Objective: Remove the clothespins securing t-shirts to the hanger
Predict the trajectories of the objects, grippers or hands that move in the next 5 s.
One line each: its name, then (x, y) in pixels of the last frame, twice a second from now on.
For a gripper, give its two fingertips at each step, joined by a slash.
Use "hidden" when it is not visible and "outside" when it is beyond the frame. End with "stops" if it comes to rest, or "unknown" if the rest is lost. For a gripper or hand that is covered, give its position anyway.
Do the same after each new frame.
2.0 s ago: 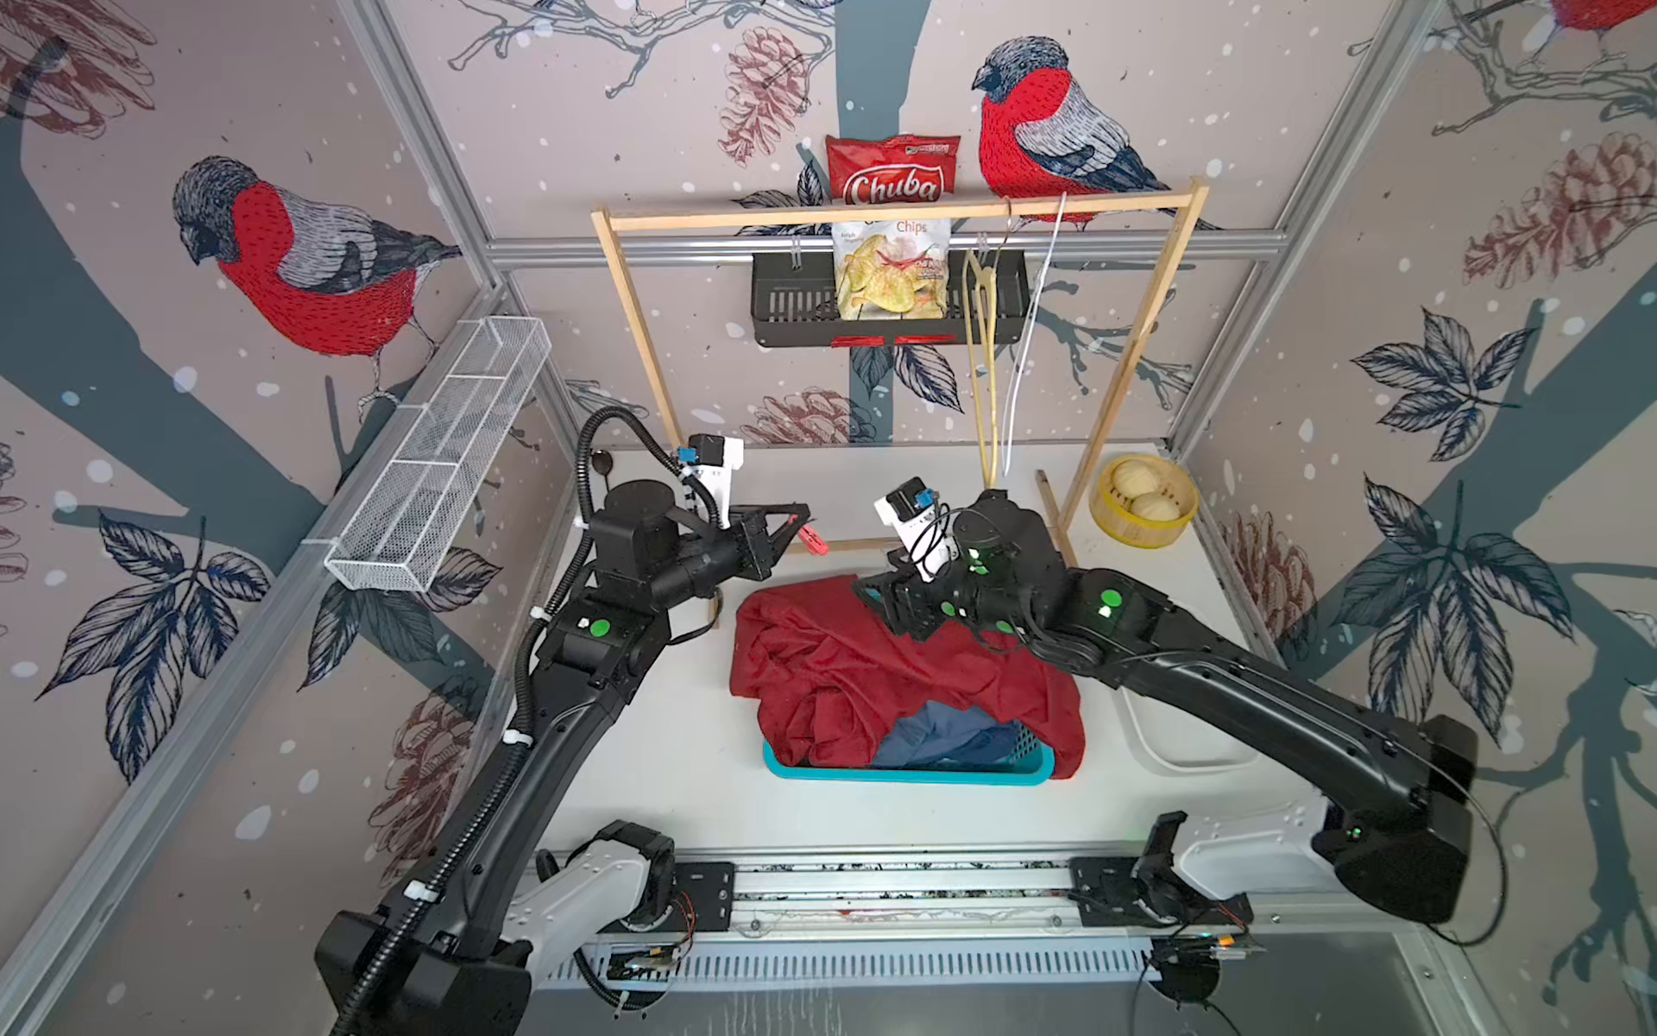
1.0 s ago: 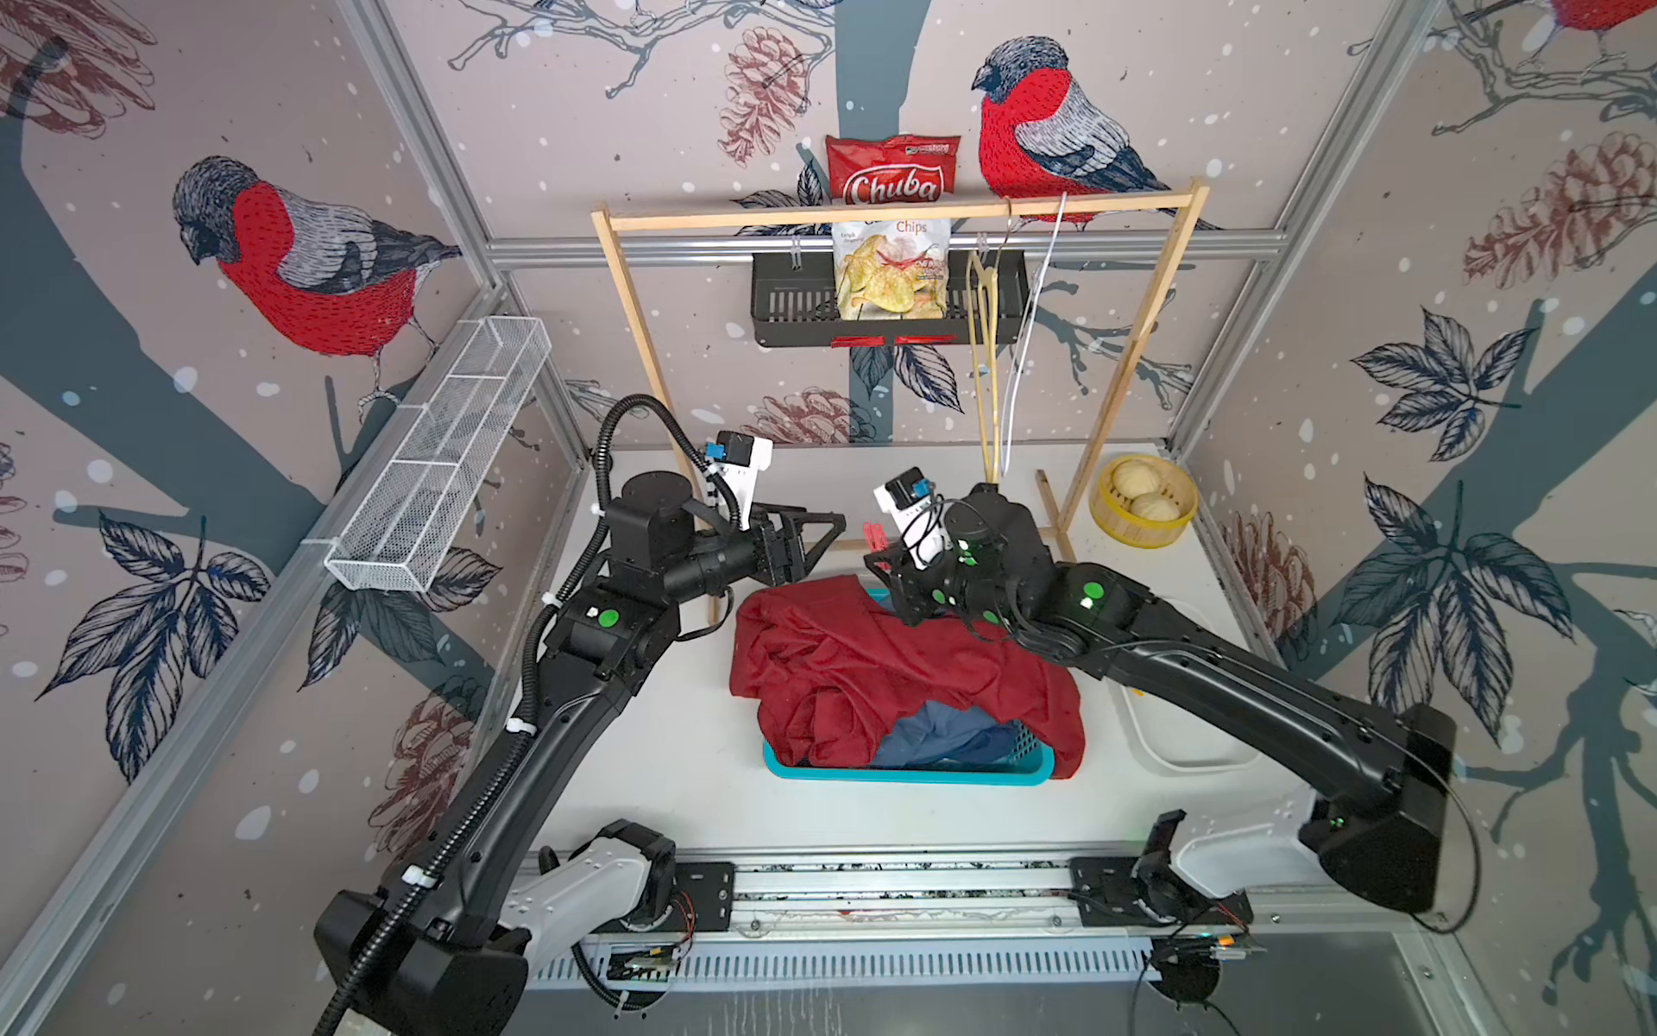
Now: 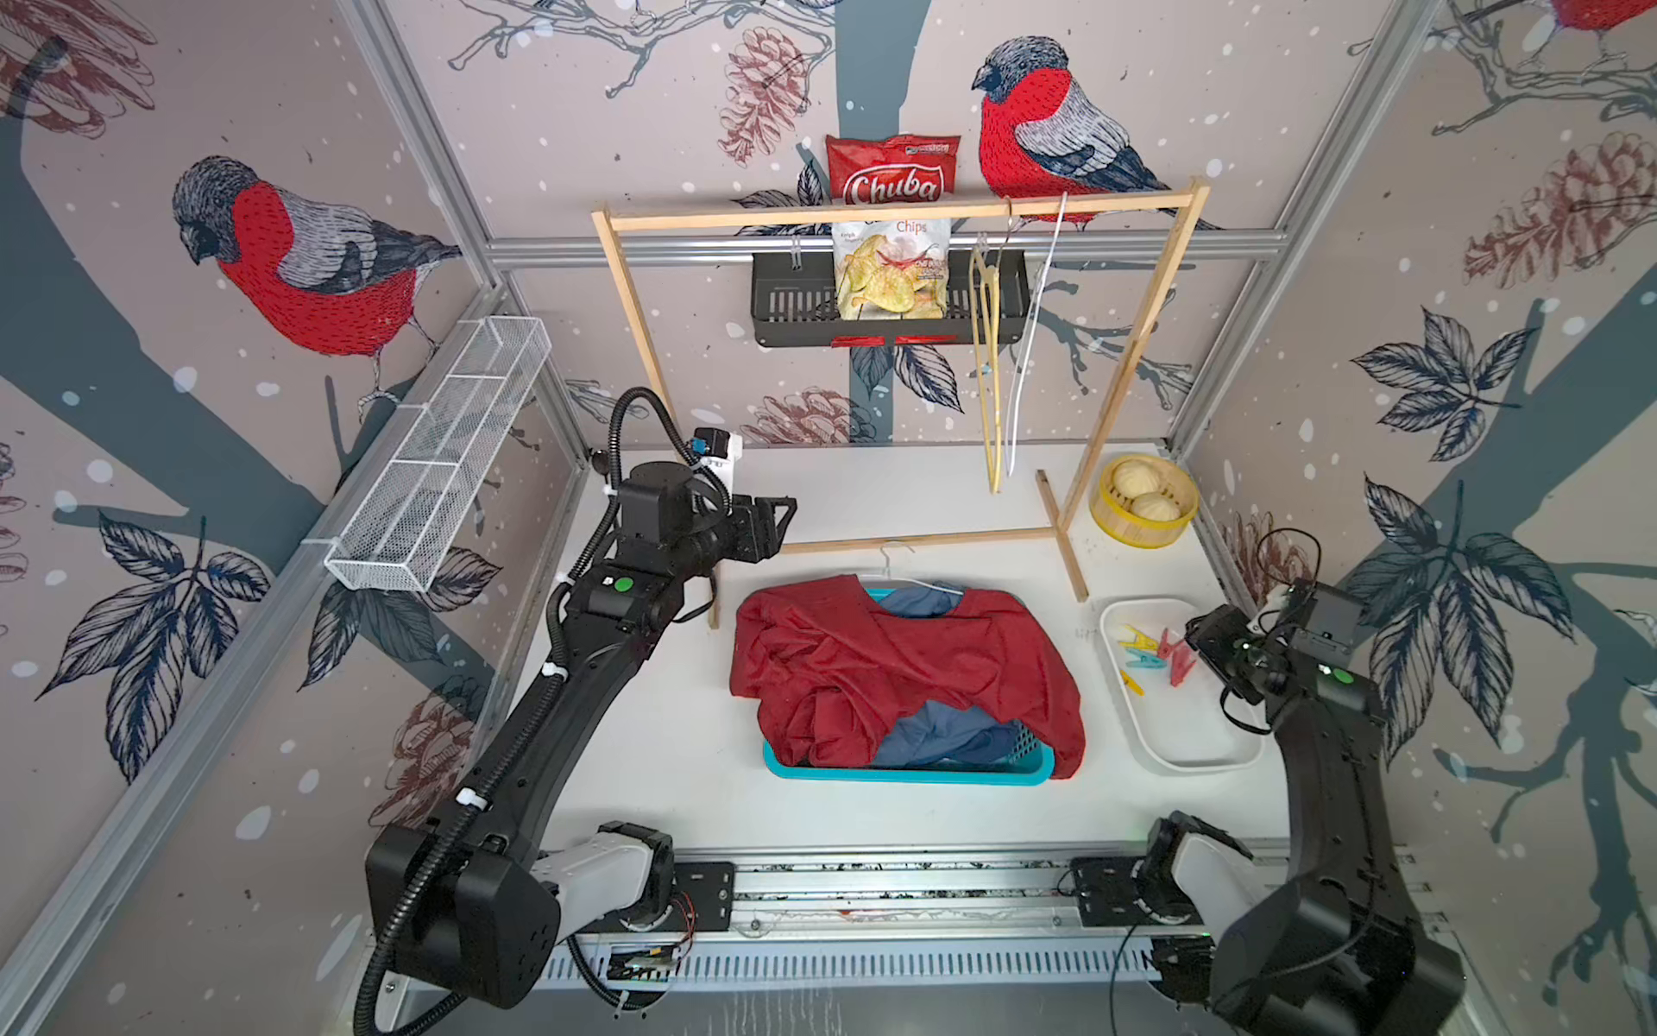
red t-shirt: (891, 671) (891, 671) (891, 671) (882, 666) (886, 666) (888, 666) (888, 663) (891, 653) (896, 622) (891, 614) (878, 593)
white wire hanger: (893, 593) (893, 593) (893, 593) (895, 593) (884, 584) (891, 565) (883, 562) (883, 549) (870, 505) (857, 487) (841, 456)
robot's left gripper: (753, 500)/(793, 504) (767, 511)/(804, 516) (804, 529)/(835, 535) (802, 532)/(834, 537) (818, 527)/(850, 535) (838, 540)/(870, 561) (831, 524)/(859, 559) (852, 531)/(855, 535) (831, 475)/(832, 478) (806, 459)/(807, 462) (778, 446)/(780, 449)
robot's right gripper: (1190, 624)/(1215, 651) (1099, 584)/(1129, 598) (971, 585)/(999, 589) (959, 621)/(965, 620) (946, 624)/(949, 622) (961, 606)/(964, 603) (960, 607)/(963, 603) (971, 595)/(974, 591) (1012, 553)/(1048, 511) (1040, 566)/(1077, 511) (1034, 587)/(1057, 537)

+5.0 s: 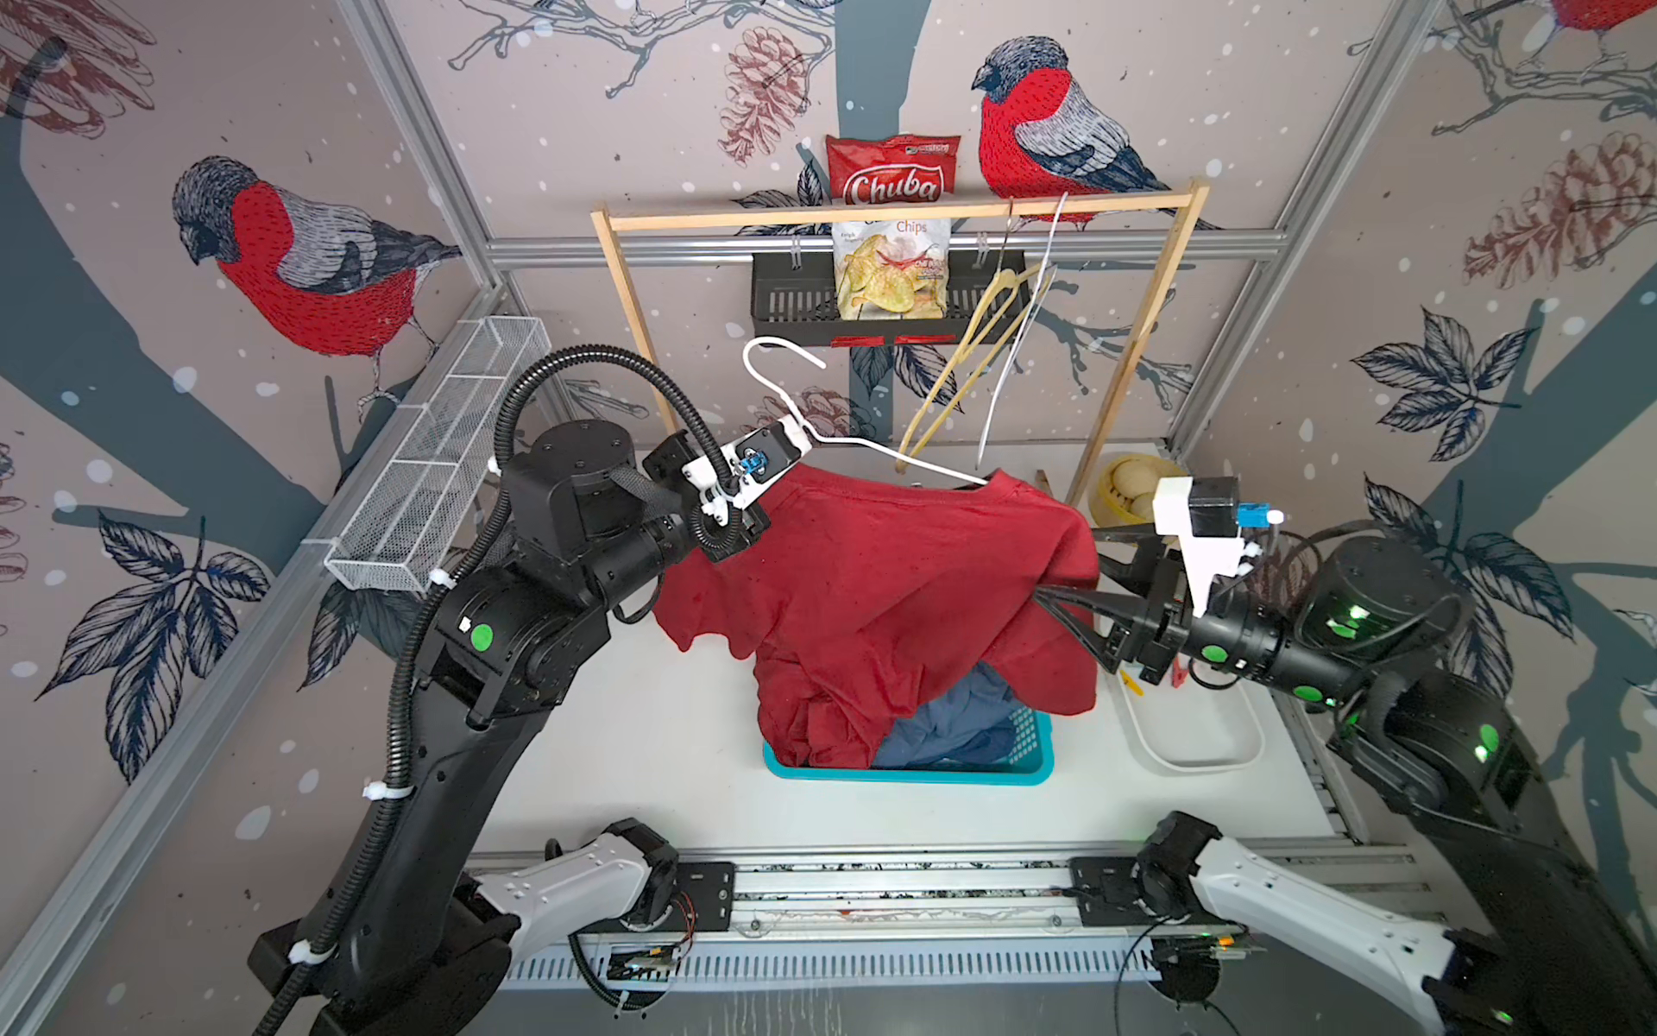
red t-shirt: (878, 593) (877, 596) (886, 584) (886, 585) (886, 609) (891, 635) (886, 661) (886, 668) (884, 667) (880, 666) (884, 635)
white wire hanger: (841, 456) (838, 457) (846, 436) (863, 423) (908, 454) (958, 484) (963, 517) (969, 548) (974, 569) (963, 585) (989, 568)
robot's left gripper: (778, 446)/(780, 449) (768, 445)/(770, 448) (770, 431)/(772, 434) (763, 423)/(766, 426) (835, 448)/(837, 451) (871, 452)/(872, 455) (876, 472)/(876, 475) (895, 505)/(895, 508) (907, 512)/(907, 515) (942, 539)/(943, 542) (960, 482)/(977, 540)
robot's right gripper: (1034, 587)/(1057, 537) (1048, 545)/(1050, 542) (1112, 523)/(1114, 522) (1097, 525)/(1100, 524) (1064, 553)/(1068, 552) (1080, 559)/(1127, 558) (1118, 535)/(1170, 508) (1000, 565)/(1029, 515) (974, 556)/(975, 553) (1003, 581)/(1003, 577) (1025, 588)/(1025, 585)

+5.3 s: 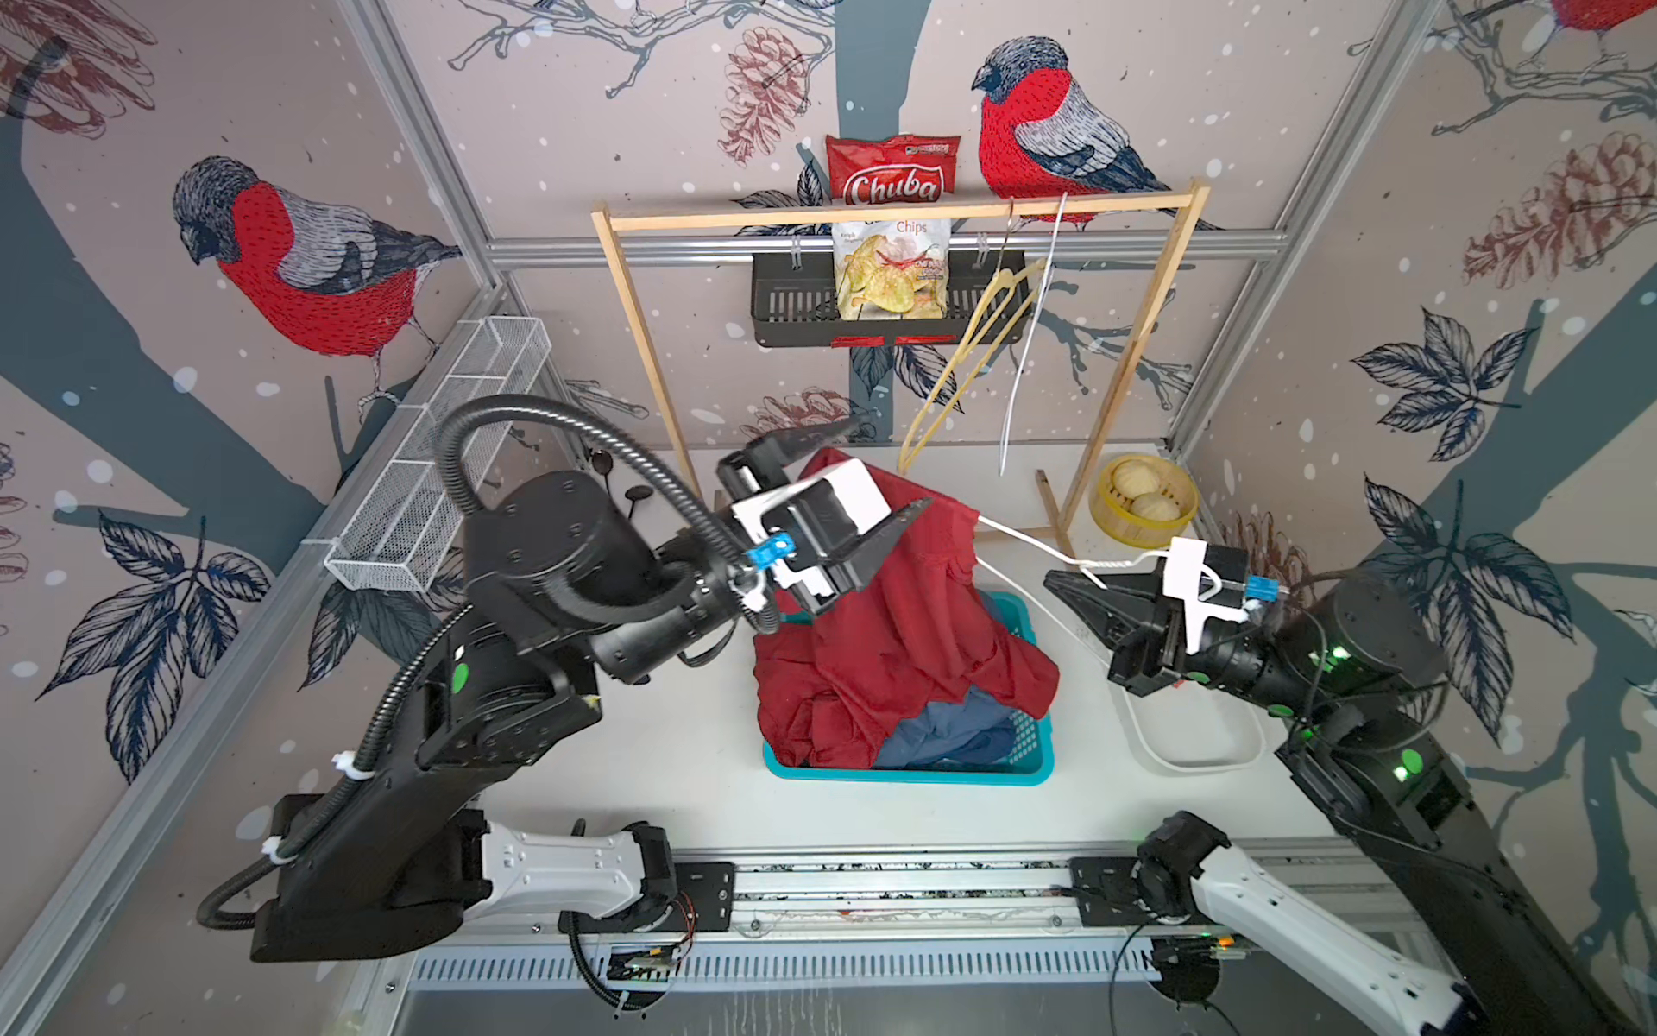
red t-shirt: (886, 616) (891, 549) (935, 448) (983, 414) (1015, 404) (1026, 414) (963, 487) (901, 560) (886, 585) (883, 594) (887, 615)
white wire hanger: (1004, 557) (1041, 474) (1129, 401) (1207, 395) (1244, 395) (1248, 408) (1143, 465) (1038, 522) (1022, 529) (1083, 555) (1148, 578)
robot's left gripper: (875, 414)/(923, 492) (783, 406)/(847, 473) (774, 413)/(838, 474) (787, 413)/(849, 472) (797, 410)/(858, 468) (796, 402)/(857, 457) (735, 381)/(803, 426) (783, 450)/(829, 489) (823, 502)/(827, 506) (802, 518)/(804, 520) (846, 545)/(847, 547)
robot's right gripper: (1046, 576)/(1047, 572) (1067, 498)/(1068, 495) (1135, 426)/(1137, 423) (1201, 425)/(1203, 421) (1240, 423)/(1243, 419) (1241, 424)/(1244, 421) (1058, 496)/(1060, 493) (1027, 537)/(1028, 535) (1023, 548)/(1024, 545) (1088, 583)/(1090, 581) (1143, 583)/(1146, 581)

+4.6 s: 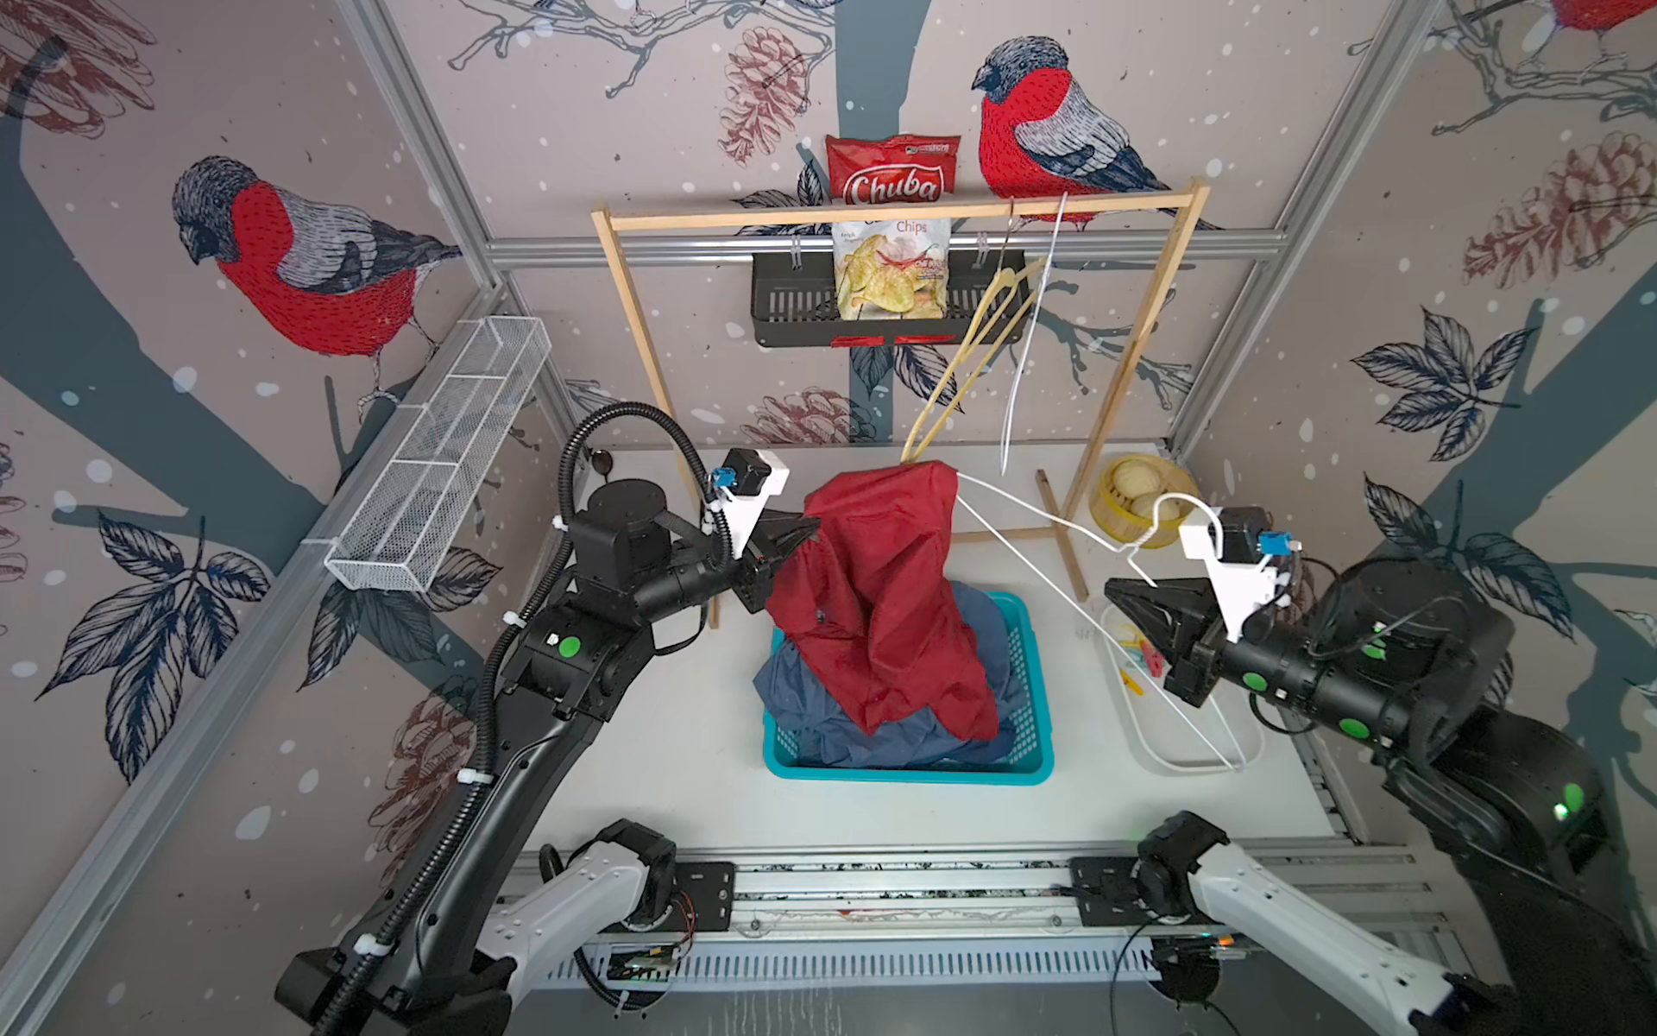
red t-shirt: (883, 596) (888, 620) (891, 636) (893, 648) stops
white wire hanger: (1098, 562) (1161, 582) (1139, 593) (1062, 597) (1005, 577) (961, 541) (898, 491) (787, 363) (795, 337) (834, 307) (840, 323)
robot's left gripper: (814, 519)/(815, 521) (837, 545)/(839, 547) (870, 588)/(891, 625) (809, 515)/(845, 568) (866, 528)/(879, 584) (865, 574)/(865, 579) (786, 557)/(787, 559) (698, 473)/(700, 475) (740, 428)/(743, 429) (777, 382)/(779, 383) (793, 406)/(795, 406)
robot's right gripper: (1105, 584)/(1107, 582) (1157, 587)/(1159, 585) (1145, 596)/(1147, 594) (1070, 591)/(1071, 589) (998, 619)/(998, 617) (1013, 601)/(1025, 568) (1070, 521)/(1127, 475) (1088, 499)/(1165, 480) (1095, 502)/(1178, 496) (1101, 512)/(1186, 506) (1105, 519)/(1189, 515)

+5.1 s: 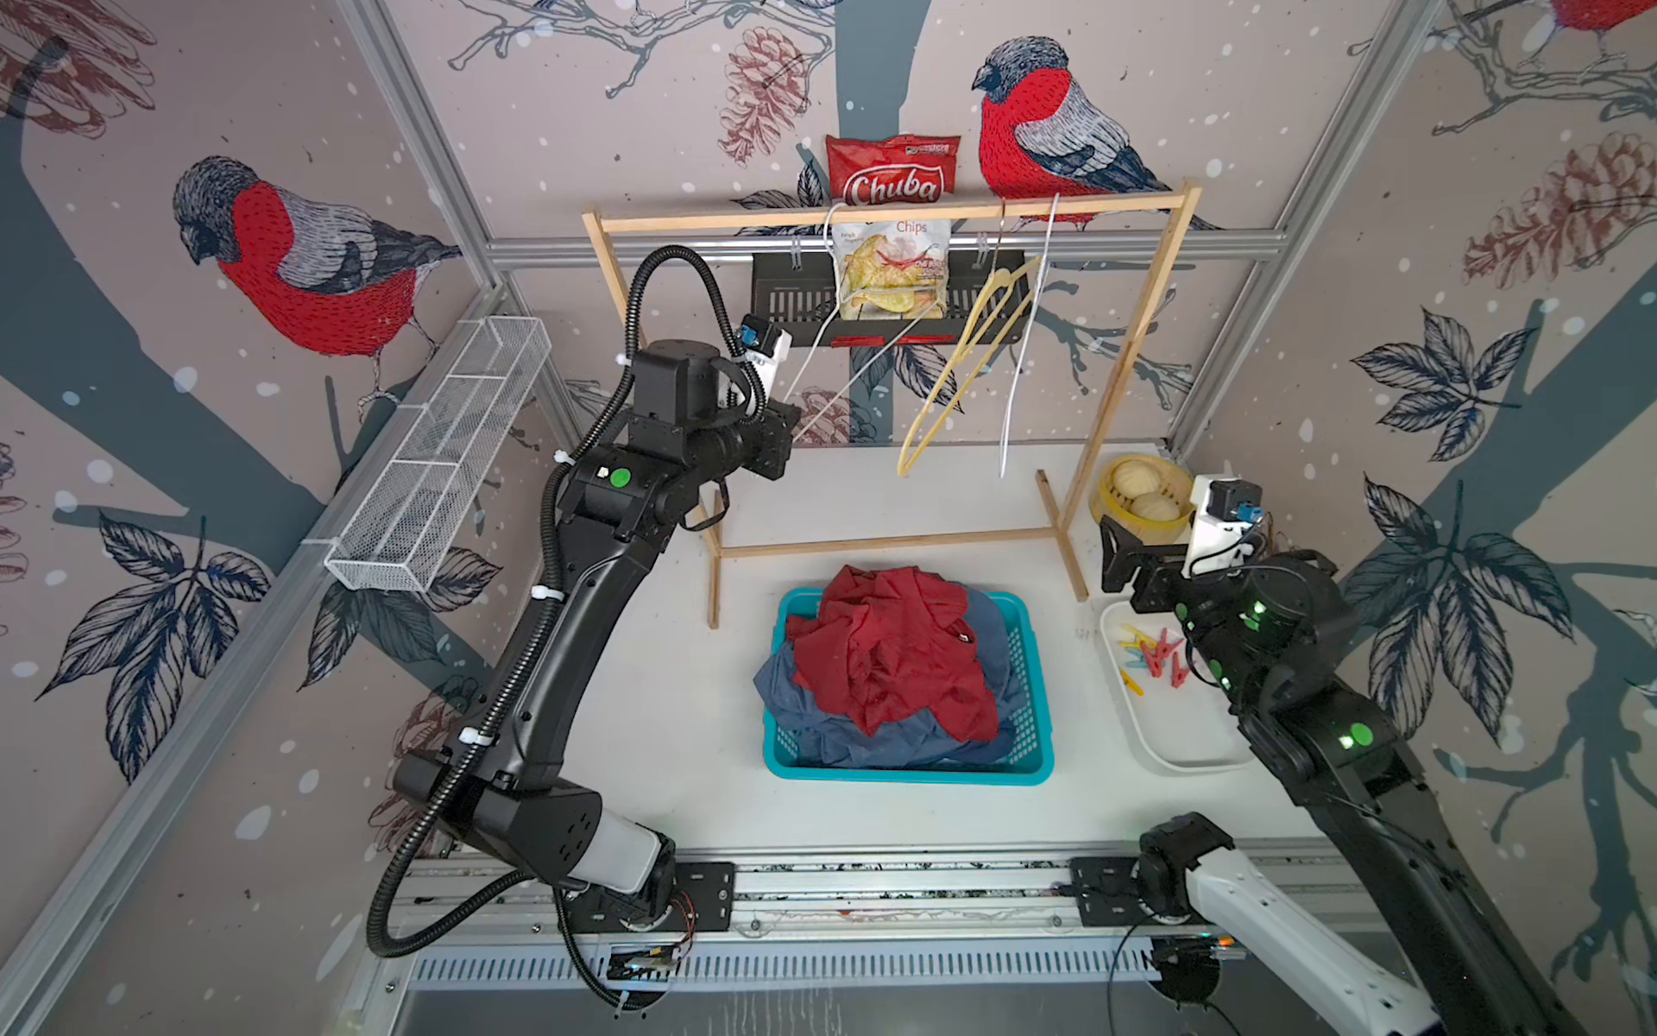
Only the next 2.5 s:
robot's left gripper: (790, 410)/(798, 414) (707, 437)/(784, 468) (653, 555)/(722, 555) (643, 591)/(708, 586) stops
robot's right gripper: (1106, 520)/(1190, 516) (1139, 520)/(1225, 536) (1154, 557)/(1231, 585) (1145, 580)/(1218, 605) (1121, 583)/(1191, 602) (1108, 568)/(1173, 586)

